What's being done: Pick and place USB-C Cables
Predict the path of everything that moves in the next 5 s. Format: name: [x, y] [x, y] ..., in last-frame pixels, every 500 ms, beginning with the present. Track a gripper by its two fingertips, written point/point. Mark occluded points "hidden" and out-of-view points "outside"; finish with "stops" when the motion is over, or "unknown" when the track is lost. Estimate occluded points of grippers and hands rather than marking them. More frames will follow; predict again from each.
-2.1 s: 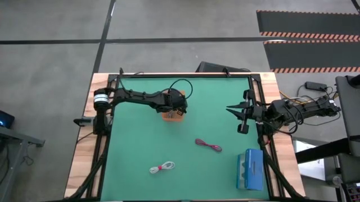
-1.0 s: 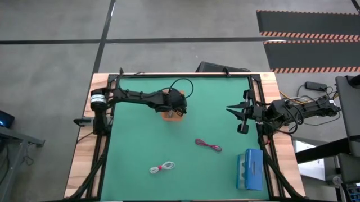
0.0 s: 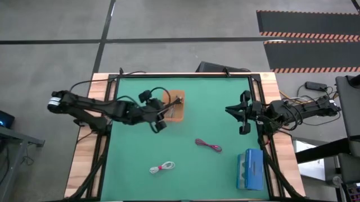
red coiled cable: [209, 145] [209, 145] [209, 145] [209, 145] [209, 145] [209, 145] [209, 145] [209, 145] [209, 145] hidden [194, 145]
robot's left gripper: [166, 103]/[169, 108] [161, 101]/[163, 106] [156, 100]/[158, 105] [150, 98]/[152, 103] stops
robot's right gripper: [226, 109]/[226, 108] [225, 109]/[225, 108] [215, 112]/[215, 111] [206, 124]/[206, 123] [207, 135]/[207, 134] [208, 144]/[209, 143] [206, 148]/[206, 145] [206, 149]/[207, 145] [205, 149]/[206, 146] [205, 148]/[205, 147] [190, 149]/[190, 149]

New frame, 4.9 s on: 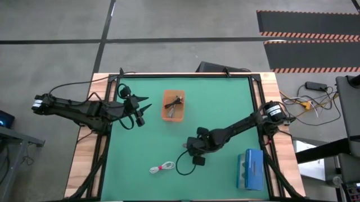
red coiled cable: [198, 146] [180, 140] [170, 124] [171, 109] [171, 101] [172, 101] [174, 102] stops
robot's right gripper: [194, 149]/[194, 148] [177, 141]/[177, 141] [169, 123]/[169, 123] [167, 105]/[168, 105] [171, 96]/[171, 96] [171, 96]/[171, 96] [173, 100]/[173, 100] [172, 100]/[174, 100] [172, 100]/[175, 100] [172, 101]/[174, 100] [171, 119]/[171, 118]

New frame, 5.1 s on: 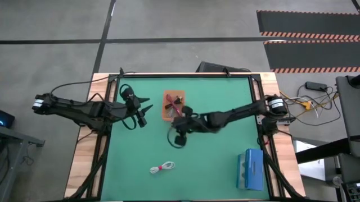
robot's left gripper: [150, 99]/[152, 104] [156, 108]/[158, 113] [162, 123]/[164, 128] [170, 137]/[171, 142] [168, 150]/[170, 154] [161, 164]/[162, 170] [162, 166]/[163, 172] [163, 165]/[165, 171] [163, 166]/[163, 171] [162, 166]/[163, 171] [162, 169]/[162, 171]
robot's right gripper: [171, 124]/[171, 122] [182, 124]/[183, 123] [196, 119]/[196, 118] [206, 116]/[206, 115] [219, 116]/[219, 115] [223, 119]/[223, 118] [226, 118]/[226, 117] stops

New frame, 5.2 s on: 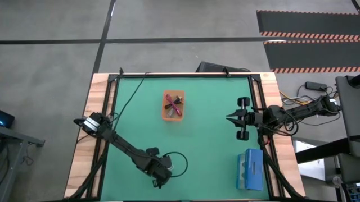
white coiled cable: [161, 168] hidden hidden hidden [173, 98] [173, 98] [172, 98] [172, 100] stops
robot's left gripper: [161, 170]/[161, 171] [160, 165]/[161, 166] [174, 146]/[175, 147] [178, 119]/[180, 120] [175, 99]/[177, 100] [174, 96]/[175, 96] [173, 99]/[174, 99] [172, 101]/[174, 101] stops

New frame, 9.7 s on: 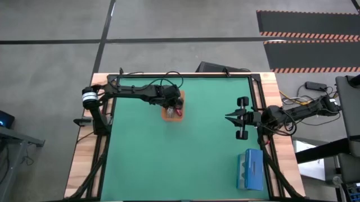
robot's left gripper: [173, 103]/[175, 104] [171, 103]/[177, 104] [174, 103]/[179, 110] [159, 130]/[159, 136] [141, 122]/[141, 123] [134, 110]/[134, 110] [132, 108]/[132, 108] [134, 111]/[134, 111] [140, 117]/[140, 117] stops
robot's right gripper: [226, 117]/[226, 116] [226, 117]/[226, 116] [226, 117]/[226, 116] [227, 116]/[227, 116] [225, 113]/[225, 113] [223, 103]/[223, 103] [227, 101]/[227, 101] [232, 102]/[232, 102] [235, 104]/[235, 104] [231, 108]/[231, 108] [229, 113]/[229, 113]

